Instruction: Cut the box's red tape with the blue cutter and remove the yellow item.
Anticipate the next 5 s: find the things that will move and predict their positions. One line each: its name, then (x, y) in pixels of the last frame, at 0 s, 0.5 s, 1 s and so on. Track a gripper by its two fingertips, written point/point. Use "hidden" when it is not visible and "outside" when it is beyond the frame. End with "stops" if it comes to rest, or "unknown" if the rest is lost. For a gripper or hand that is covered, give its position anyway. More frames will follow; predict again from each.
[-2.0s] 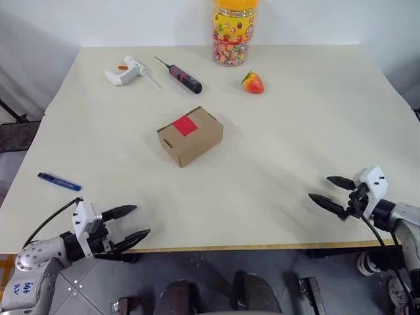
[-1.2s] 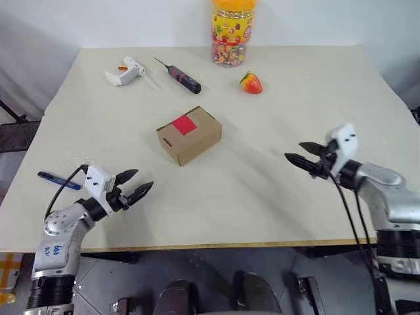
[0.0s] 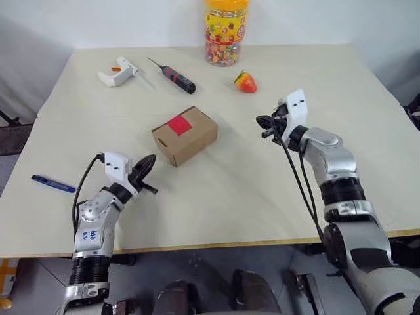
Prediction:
cardboard box with red tape: (185, 135) (179, 136) (178, 137) (184, 142) (211, 157) (238, 161) (250, 164) (254, 168) (257, 174) stops
blue cutter: (54, 184) (47, 188) (49, 187) (49, 187) (62, 177) (69, 172) (70, 171) (72, 170) (73, 170) (67, 173) (70, 173)
left gripper: (154, 155)/(156, 156) (148, 157)/(150, 159) (151, 148)/(153, 149) (154, 148)/(156, 150) (180, 149)/(182, 151) (209, 144)/(210, 147) (219, 152)/(220, 155) (224, 153)/(224, 156) (222, 154)/(223, 156) (187, 134)/(197, 145) (100, 156)/(127, 169)
right gripper: (257, 117)/(256, 119) (228, 120)/(227, 122) (207, 121)/(206, 123) (215, 136)/(215, 139) (239, 167)/(239, 170) (264, 180)/(263, 183) (284, 179)/(284, 181) (283, 184)/(282, 187) (290, 191)/(289, 193) (318, 154)/(308, 163) (289, 130)/(278, 152)

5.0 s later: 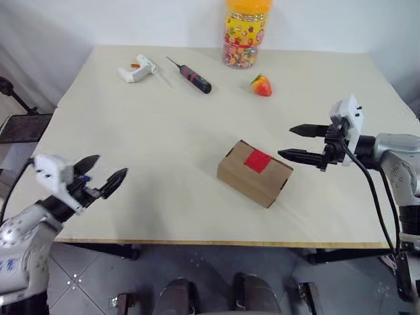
blue cutter: (70, 173) (71, 172) (74, 171) hidden hidden hidden hidden (117, 151) (168, 200) (169, 210) (170, 214)
left gripper: (100, 156)/(127, 169) (83, 173)/(107, 175) (75, 178)/(93, 170) (71, 183)/(85, 168) (74, 180)/(84, 170) (77, 177)/(83, 172) (79, 180)/(83, 177) (114, 163)/(118, 166) (156, 205)/(157, 209) (156, 210)/(156, 216) (158, 212)/(157, 219)
right gripper: (289, 130)/(278, 152) (285, 131)/(276, 154) (283, 130)/(277, 153) (282, 129)/(276, 153) (282, 128)/(276, 152) (283, 128)/(276, 152) (283, 129)/(276, 152) (282, 128)/(274, 153) (270, 142)/(263, 173) (254, 169)/(252, 184) (222, 198)/(222, 200)

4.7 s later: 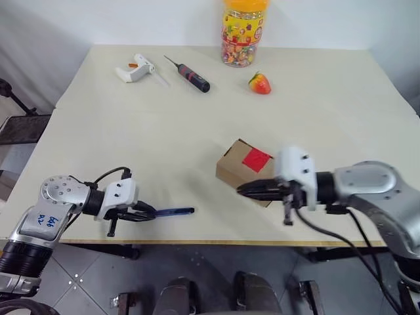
blue cutter: (169, 213) (170, 214) (171, 216) (170, 216) (177, 200) (188, 169) (194, 157) (195, 158) (198, 154) (202, 150) (215, 134)
left gripper: (156, 211)/(156, 217) (159, 212)/(158, 219) (161, 214)/(160, 221) (160, 214)/(159, 221) (166, 201)/(166, 207) (175, 175)/(178, 180) (185, 161)/(188, 166) (188, 160)/(191, 166) (181, 153)/(187, 163) (172, 145)/(182, 159) (166, 144)/(181, 165)
right gripper: (237, 189)/(237, 192) (211, 203)/(211, 206) (188, 215)/(188, 217) (175, 216)/(175, 218) (191, 190)/(188, 202) (223, 145)/(215, 169) (209, 146)/(208, 154) (199, 152)/(201, 156) (202, 148)/(204, 153) (207, 143)/(209, 147) (222, 127)/(223, 132)

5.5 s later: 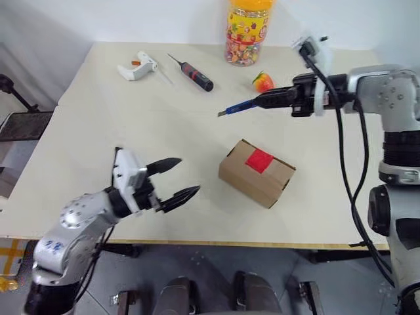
blue cutter: (246, 105) (278, 106) (277, 126) (273, 139) (275, 140) (279, 146) (285, 150) (290, 153) (289, 153) (290, 154) (295, 158)
left gripper: (182, 159)/(200, 187) (230, 159)/(235, 166) (244, 161)/(245, 164) (248, 162)/(248, 165) stops
right gripper: (254, 99)/(255, 104) (288, 102)/(290, 108) (285, 123)/(286, 128) (278, 136)/(280, 141) (281, 136)/(282, 142) (286, 143)/(287, 149) (296, 147)/(292, 154) (305, 151)/(298, 159) (305, 150)/(297, 159) (306, 151)/(298, 160) (313, 154)/(305, 165)

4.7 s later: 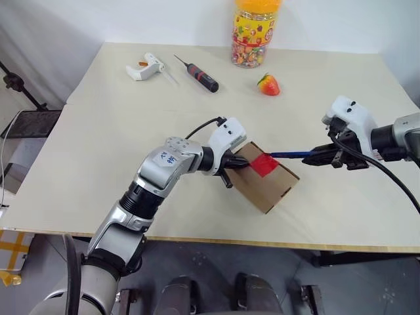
cardboard box with red tape: (261, 177) (260, 178) (259, 178) (259, 177) (257, 177) (258, 177) (259, 177) (249, 175) (238, 175) stops
blue cutter: (293, 155) (297, 160) (307, 166) (318, 172) (325, 183) stops
left gripper: (249, 162)/(249, 165) (248, 161)/(248, 164) (249, 155)/(249, 157) (249, 148)/(249, 150) (243, 138)/(243, 140) (237, 165)/(237, 167) (230, 186)/(230, 188) (223, 174)/(223, 177) (217, 165)/(217, 168) (223, 163)/(223, 165) (230, 160)/(230, 162)
right gripper: (310, 152)/(302, 161) (315, 156)/(306, 167) (322, 166)/(316, 174) (330, 176)/(326, 182) (335, 186)/(333, 189) (308, 168)/(308, 170) (282, 159)/(282, 161) (270, 166)/(270, 168) (258, 172)/(258, 175) (263, 161)/(257, 170) (267, 151)/(255, 165)

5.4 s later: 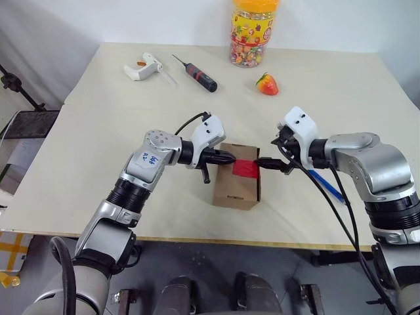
cardboard box with red tape: (237, 176) (238, 176) (239, 177) (234, 176) (233, 173) (242, 162) (253, 153) (247, 157) (248, 159) (245, 173) (243, 184)
blue cutter: (327, 185) (327, 186) (326, 186) (320, 184) (318, 183) (321, 182) (323, 182) (319, 180) (319, 181) (325, 184) (330, 186)
left gripper: (236, 157)/(236, 160) (234, 160)/(234, 162) (232, 161)/(232, 164) (231, 161)/(231, 163) (229, 158)/(229, 161) (225, 158)/(225, 161) (214, 152)/(214, 155) (238, 138)/(238, 141) (232, 153)/(232, 156) (216, 173)/(216, 175) (203, 188)/(202, 191)
right gripper: (271, 142)/(254, 161) (275, 155)/(259, 170) (279, 171)/(263, 180) (251, 172)/(251, 175) (248, 166)/(248, 169) (255, 149)/(254, 152) (262, 136)/(262, 138) (259, 140)/(259, 143) (262, 142)/(262, 145) (270, 163)/(270, 165) (276, 179)/(276, 182)

